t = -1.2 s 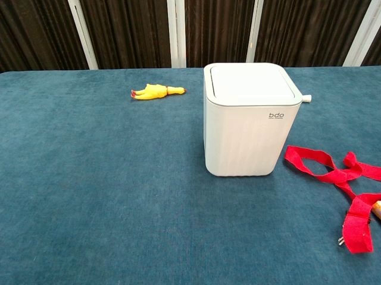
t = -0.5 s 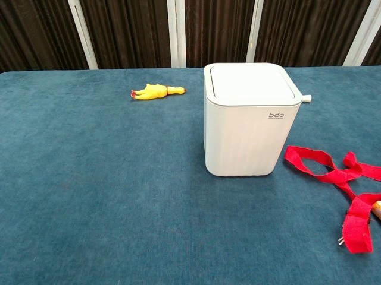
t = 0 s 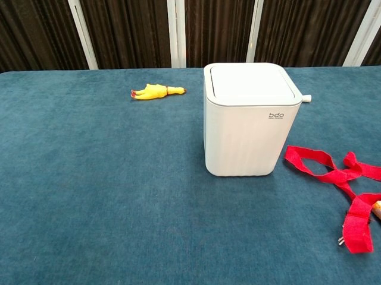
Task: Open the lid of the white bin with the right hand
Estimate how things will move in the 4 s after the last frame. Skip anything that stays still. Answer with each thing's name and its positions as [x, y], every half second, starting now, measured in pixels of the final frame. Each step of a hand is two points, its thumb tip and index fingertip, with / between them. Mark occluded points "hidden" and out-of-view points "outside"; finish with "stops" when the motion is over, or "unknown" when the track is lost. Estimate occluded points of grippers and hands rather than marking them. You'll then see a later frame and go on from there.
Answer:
white bin with hinged lid: [248, 116] [248, 116] [248, 116] [248, 116] [246, 115] [250, 112] [252, 106] [251, 102] [251, 102]
right robot hand: outside [380, 89]/[346, 64] [340, 87]/[292, 64] [314, 104]/[267, 88] [302, 108]/[257, 95] [326, 78]/[282, 63] [346, 55]/[302, 37] outside outside

